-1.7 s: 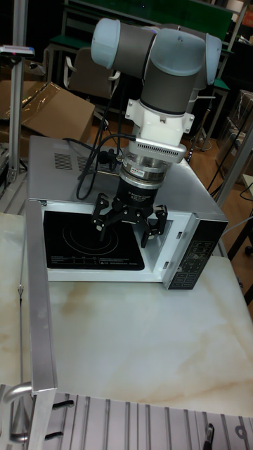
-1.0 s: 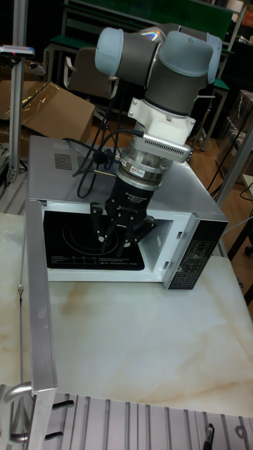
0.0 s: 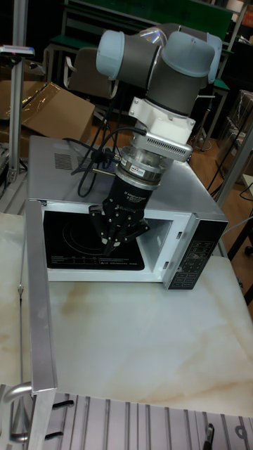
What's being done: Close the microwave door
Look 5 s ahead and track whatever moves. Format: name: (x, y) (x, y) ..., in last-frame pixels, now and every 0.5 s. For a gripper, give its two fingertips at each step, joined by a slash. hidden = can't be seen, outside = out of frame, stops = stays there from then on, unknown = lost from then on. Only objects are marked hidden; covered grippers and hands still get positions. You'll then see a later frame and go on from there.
black two-finger gripper: (105, 254)/(109, 255) (105, 254)/(109, 255) (105, 254)/(109, 255) (105, 254)/(109, 255) (104, 254)/(108, 255) (104, 254)/(108, 255) (110, 254)/(114, 255) (116, 255)/(119, 255) (115, 257)/(119, 257) (105, 270)/(109, 270) (96, 283)/(100, 284)

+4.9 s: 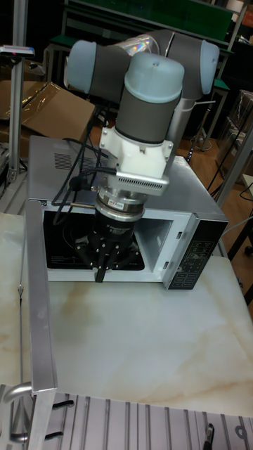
microwave door: (35, 332) (35, 332) (35, 332) (35, 332) (35, 332) (35, 332) (34, 335) (32, 338) stops
black two-finger gripper: (97, 282)/(100, 282) (94, 290)/(97, 291) (91, 298)/(94, 299) (87, 296)/(91, 296) (80, 279)/(84, 280) (73, 263)/(77, 264) (56, 248)/(61, 249) (37, 234)/(42, 234) (19, 229)/(24, 230) (17, 230)/(23, 231) (15, 232)/(20, 233)

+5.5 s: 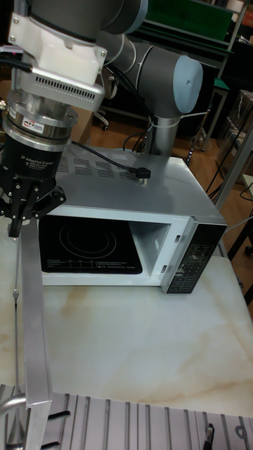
microwave door: (31, 340) (39, 338) (51, 333) (76, 316) (100, 299) (103, 287) (106, 274) (109, 262) (109, 260) (109, 257) (109, 256)
black two-finger gripper: (10, 236)/(16, 237) (14, 246)/(20, 246) (21, 253)/(27, 254) (42, 254)/(47, 255) (62, 255)/(68, 256) (78, 256)/(83, 257) (98, 258)/(102, 258) (115, 258)/(119, 259) (121, 254)/(125, 255) (126, 250)/(130, 251) (127, 249)/(131, 250)

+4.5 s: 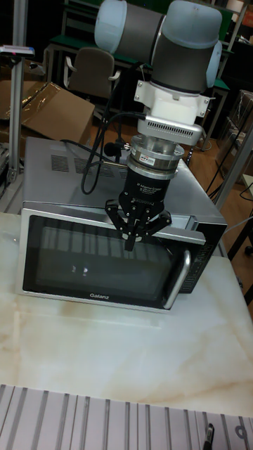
black two-finger gripper: (126, 250)/(130, 251) (127, 249)/(131, 250) (127, 249)/(131, 249) (127, 248)/(131, 249) (123, 251)/(127, 251) (122, 252)/(126, 253) (123, 253)/(127, 254) (125, 255)/(129, 256) (127, 254)/(131, 254) (130, 252)/(134, 252) (128, 250)/(132, 250)

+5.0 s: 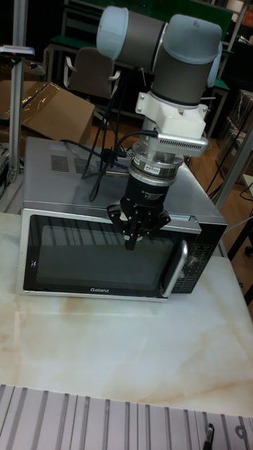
black two-finger gripper: (128, 250)/(132, 250) (129, 247)/(133, 247) (129, 244)/(133, 245) (130, 242)/(134, 242) (130, 240)/(134, 241) (129, 236)/(133, 237) (130, 222)/(134, 222) (131, 208)/(135, 209) (129, 201)/(133, 202) (127, 193)/(131, 194) (127, 194)/(131, 195)

